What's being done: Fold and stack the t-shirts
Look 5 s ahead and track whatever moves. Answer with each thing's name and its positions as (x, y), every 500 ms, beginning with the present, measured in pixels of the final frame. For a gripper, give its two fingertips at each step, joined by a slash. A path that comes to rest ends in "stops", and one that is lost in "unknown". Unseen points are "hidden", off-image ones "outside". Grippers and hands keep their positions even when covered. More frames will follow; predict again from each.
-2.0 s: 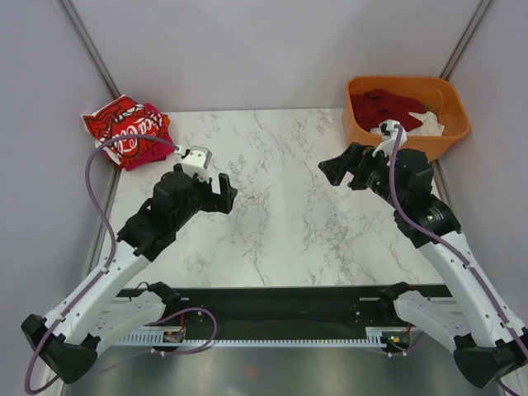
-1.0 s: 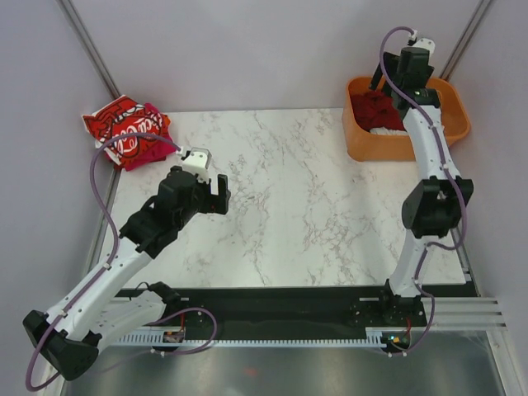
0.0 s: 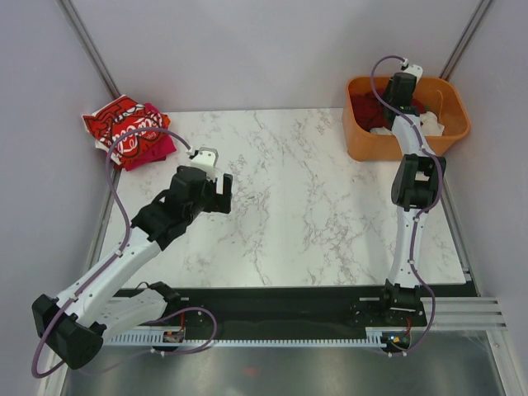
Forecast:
dark red t-shirt: (384, 109) (382, 102) (368, 98) (358, 215) (350, 229) (350, 229) (350, 229) (350, 229) (339, 223) (269, 182) (224, 183)
robot's left gripper: (201, 188)/(230, 194) (200, 188)/(229, 194) (196, 187)/(225, 192) (192, 187)/(222, 191) (235, 195)/(262, 200) (310, 179)/(332, 183) (334, 174)/(356, 178) (344, 174)/(355, 174) (334, 179)/(334, 179) (178, 109)/(178, 109) (182, 204)/(182, 204)
robot's right gripper: (387, 98)/(395, 101) (382, 97)/(382, 97) outside (363, 153)/(393, 157) (359, 184)/(387, 192) (381, 165)/(409, 180) (374, 165)/(400, 177) (368, 170)/(395, 181) (365, 173)/(392, 183) (347, 178)/(372, 187) (287, 204)/(310, 203)

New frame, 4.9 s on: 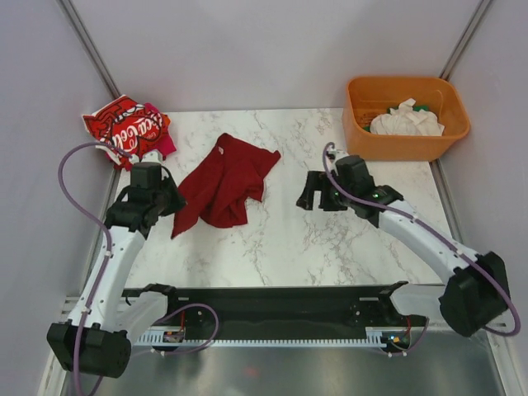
dark red t-shirt: (224, 183) (224, 183) (231, 176) (248, 156) (263, 160) (268, 199) (250, 193) (272, 200) (276, 202) (273, 203) (257, 207)
robot's left gripper: (183, 199)/(183, 199) (182, 208)/(182, 208) (183, 208)/(183, 208) (176, 199)/(176, 199) (112, 146)/(112, 146) (77, 118)/(77, 118) (154, 82)/(182, 72) (167, 163)/(194, 151) (203, 200)/(226, 191) (214, 187)/(234, 178) (173, 206)/(191, 192)
robot's right gripper: (298, 203)/(321, 203) (230, 158)/(252, 155) (242, 165)/(256, 163) (256, 150)/(256, 150) (399, 89)/(399, 89) (418, 124)/(418, 124) (357, 105)/(388, 110) (345, 144)/(375, 148) (311, 186)/(338, 186) (305, 191)/(332, 190) (305, 196)/(331, 195)

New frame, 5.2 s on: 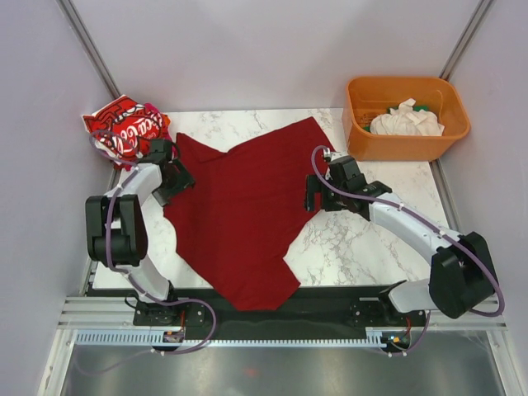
robot's left gripper: (173, 202)/(191, 188) (190, 156)/(204, 146) (196, 159)/(208, 151) (198, 161)/(207, 155) (203, 158)/(203, 158) (203, 155)/(203, 155) (201, 150)/(202, 149) (204, 124)/(207, 122) (200, 136)/(218, 123) (219, 197)/(237, 188) (214, 211)/(231, 203)
robot's right gripper: (304, 205)/(329, 204) (300, 207)/(325, 205) (302, 212)/(327, 209) (304, 215)/(329, 212) (305, 217)/(330, 213) (305, 218)/(330, 214) (305, 218)/(330, 215) (305, 219)/(330, 215) (309, 215)/(335, 212) (327, 205)/(353, 209) (341, 195)/(353, 200)

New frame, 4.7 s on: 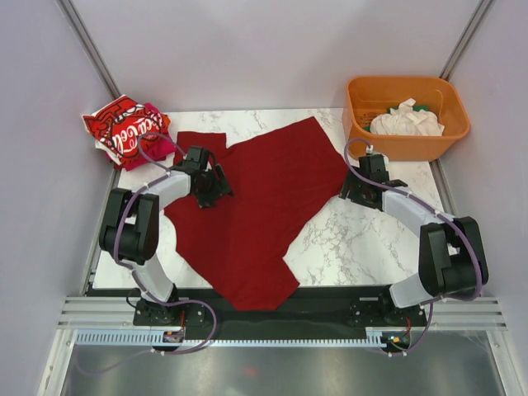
dark red t-shirt: (249, 208) (249, 208) (249, 208) (251, 208) (259, 209) (263, 210) (263, 210) (263, 210) (263, 210) (264, 208) (264, 205)
robot's left gripper: (217, 204)/(233, 196) (209, 200)/(226, 192) (196, 206)/(216, 201) (196, 207)/(216, 202) (196, 207)/(216, 201) (217, 226)/(234, 223) (239, 288)/(263, 295) (215, 306)/(244, 308) (230, 308)/(245, 309) (253, 286)/(253, 286) (234, 262)/(234, 262)
robot's right gripper: (341, 195)/(360, 201) (338, 188)/(352, 193) (333, 182)/(346, 187) (339, 185)/(339, 185) (344, 165)/(370, 172) (348, 197)/(373, 205) (344, 205)/(368, 215) (343, 204)/(367, 214) (343, 206)/(367, 215) (342, 218)/(365, 227) (342, 222)/(364, 233)

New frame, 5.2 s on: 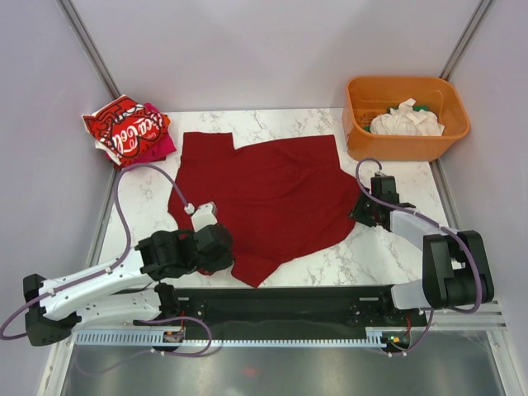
robot's left gripper: (233, 258)/(233, 258) (212, 249)/(212, 249) (206, 250)/(206, 250) (205, 252)/(205, 252) (204, 251)/(204, 251) (204, 251)/(204, 251) (205, 252)/(205, 252) (206, 252)/(206, 252) (207, 252)/(207, 252) (205, 257)/(205, 257) (203, 270)/(203, 270)
robot's right gripper: (349, 215)/(355, 218) (356, 194)/(382, 204) (345, 231)/(366, 244) (344, 238)/(350, 242) (343, 189)/(363, 197) (344, 202)/(368, 211) (348, 216)/(362, 221) (355, 215)/(359, 217) (357, 223)/(357, 223) (361, 207)/(361, 207) (373, 221)/(373, 221)

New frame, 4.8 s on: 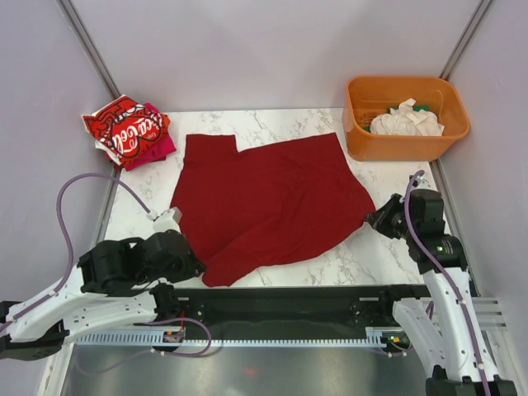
dark red t-shirt: (266, 204) (268, 210) (270, 203) (267, 192) (267, 191) (267, 191) (267, 191) (267, 191) (267, 192) (267, 196) (270, 203)
robot's left gripper: (205, 267)/(205, 267) (202, 274)/(202, 274) (204, 237)/(204, 237) (194, 192)/(194, 192) (200, 178)/(200, 178) (180, 179)/(200, 173) (182, 241)/(204, 229) (179, 254)/(199, 238) (187, 243)/(188, 243) stops
robot's right gripper: (367, 217)/(367, 217) (375, 224)/(375, 224) (367, 207)/(367, 207) (363, 188)/(363, 188) (354, 176)/(358, 178) (350, 157)/(373, 168) (344, 201)/(366, 212) (344, 199)/(366, 210) (350, 207)/(368, 219) (360, 225)/(360, 225) (367, 233)/(367, 233)

